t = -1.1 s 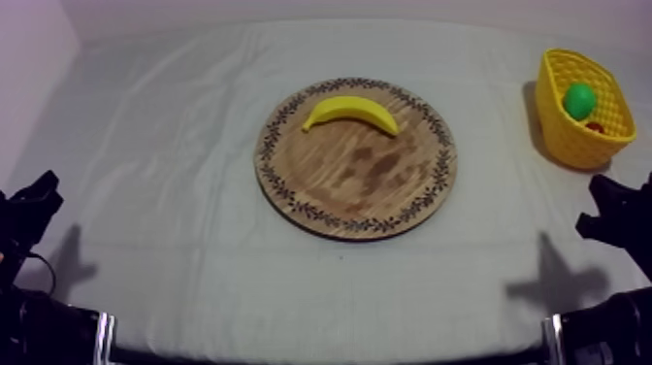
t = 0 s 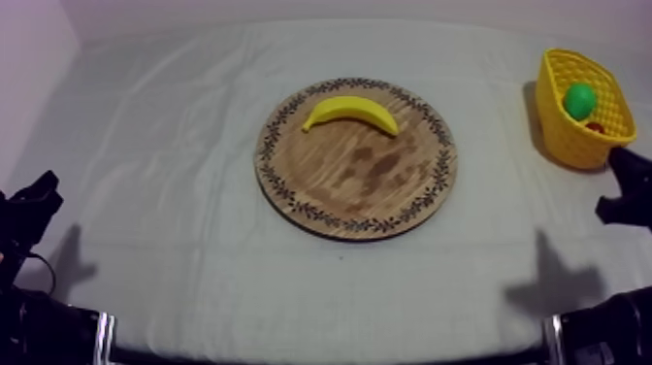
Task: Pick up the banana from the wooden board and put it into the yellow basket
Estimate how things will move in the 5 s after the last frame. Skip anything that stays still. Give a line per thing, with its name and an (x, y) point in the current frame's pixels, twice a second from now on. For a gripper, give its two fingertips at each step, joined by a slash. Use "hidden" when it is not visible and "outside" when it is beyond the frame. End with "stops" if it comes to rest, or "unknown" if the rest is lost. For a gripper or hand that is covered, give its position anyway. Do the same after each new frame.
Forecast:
yellow banana: (350, 111) (350, 111) (350, 111) (350, 111) (350, 111) (350, 111) (350, 111) (350, 113) (379, 100) (408, 87) (468, 79)
robot's right gripper: (621, 166)/(621, 166) (626, 20)/(626, 19) outside (410, 48)/(411, 48) (390, 120)/(406, 70) (373, 118)/(393, 63) (365, 128)/(385, 80) (355, 134)/(375, 89) (359, 120)/(368, 100) (380, 103)/(389, 83) (479, 89)/(490, 69)

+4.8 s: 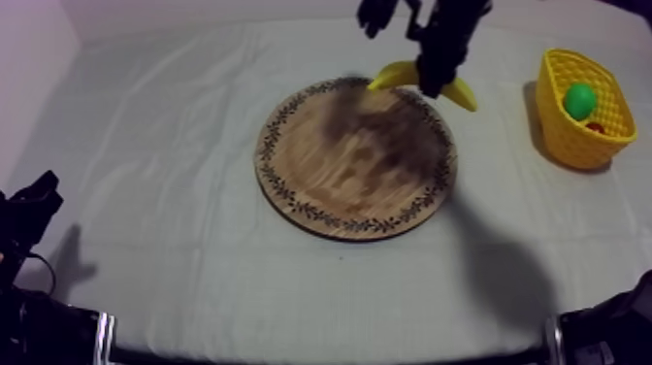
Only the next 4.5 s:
yellow banana: (425, 80) (532, 79) (600, 81) (592, 84) (581, 113) stops
robot's right gripper: (432, 91)/(442, 70) (550, 87)/(563, 70) (613, 92)/(629, 82) (596, 87)/(612, 79) (596, 85)/(619, 75) (587, 81)/(588, 80) (612, 128)/(612, 128) (616, 174)/(618, 173) (602, 194)/(606, 193) unknown

